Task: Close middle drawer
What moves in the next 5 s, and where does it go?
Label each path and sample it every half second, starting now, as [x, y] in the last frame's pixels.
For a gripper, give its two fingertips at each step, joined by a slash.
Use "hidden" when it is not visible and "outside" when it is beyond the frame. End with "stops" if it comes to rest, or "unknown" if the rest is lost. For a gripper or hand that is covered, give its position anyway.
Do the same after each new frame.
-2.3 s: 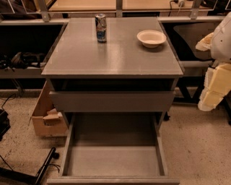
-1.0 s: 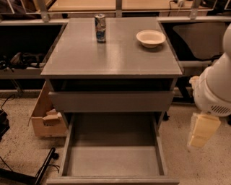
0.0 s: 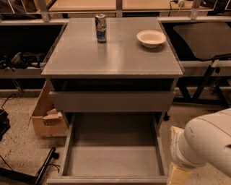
gray drawer: [114, 148] [114, 148] [114, 148] [114, 148] [114, 148] [114, 148] [114, 148] [114, 146] [114, 141] [114, 137] [114, 132]
robot gripper: [172, 128]/[172, 184] [170, 132]/[170, 184] [165, 145]/[166, 184] outside outside outside outside [142, 181]/[141, 184] [135, 177]/[132, 182] [134, 171]/[131, 177] [132, 165]/[129, 172]

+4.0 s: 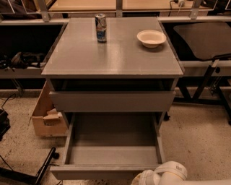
gray drawer: [114, 141] [114, 137] [114, 132] [114, 128] [114, 124] [114, 120] [114, 116] [114, 113] [114, 113] stops
robot gripper: [135, 177]/[132, 182] [134, 171]/[131, 177] [132, 165]/[129, 172] [131, 159]/[127, 165] [129, 150]/[125, 156] [128, 141]/[124, 146] [127, 136]/[123, 141] [128, 133]/[124, 138] [128, 132]/[124, 137] [129, 131]/[123, 141] [129, 129]/[119, 152]

